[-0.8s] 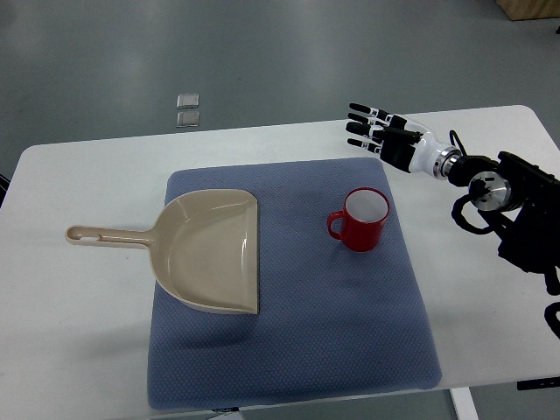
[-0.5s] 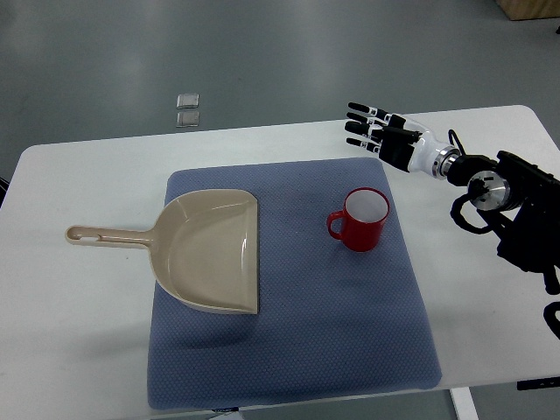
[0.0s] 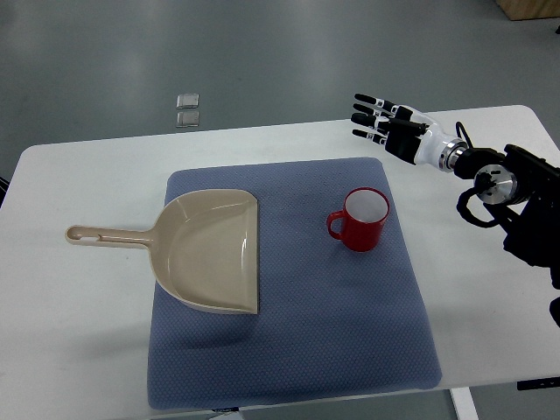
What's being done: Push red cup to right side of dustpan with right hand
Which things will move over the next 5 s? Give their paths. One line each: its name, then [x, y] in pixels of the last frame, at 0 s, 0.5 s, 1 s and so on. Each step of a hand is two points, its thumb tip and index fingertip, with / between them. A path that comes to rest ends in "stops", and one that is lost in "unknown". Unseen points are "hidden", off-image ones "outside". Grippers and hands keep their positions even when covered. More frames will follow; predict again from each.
red cup: [362, 220] [362, 220] [362, 220] [362, 220] [362, 220] [362, 220] [362, 220] [362, 220] [360, 221] [356, 224] [349, 228]
black and white robot hand: [353, 119]/[353, 132] [398, 110]/[397, 108] [436, 107]/[434, 90] [442, 126]/[438, 95] [448, 146]/[442, 101] [433, 175]/[425, 129] [413, 207]/[403, 162] [391, 225]/[379, 180] [371, 234]/[356, 188] [353, 239]/[339, 192] [341, 243]/[327, 196]

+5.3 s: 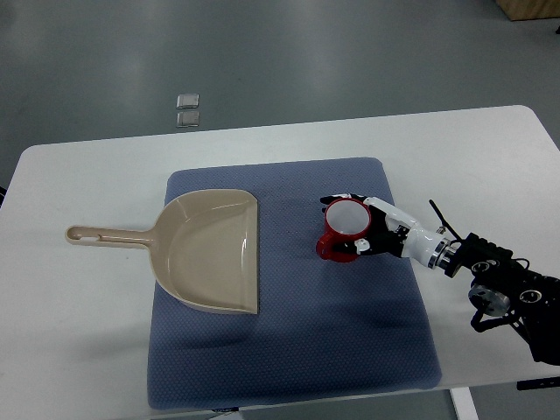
red cup: [345, 230] [333, 237] [315, 246] [296, 254] [284, 259] [279, 262] stops
black and white robot hand: [333, 248]/[320, 199] [322, 254]/[308, 206] [305, 263]/[291, 213] [288, 269]/[272, 218] [276, 274]/[259, 223] [271, 276]/[253, 224] [279, 269]/[259, 216] [296, 250]/[276, 200] [323, 206]/[312, 166] [346, 167]/[341, 140] [354, 151]/[344, 147]

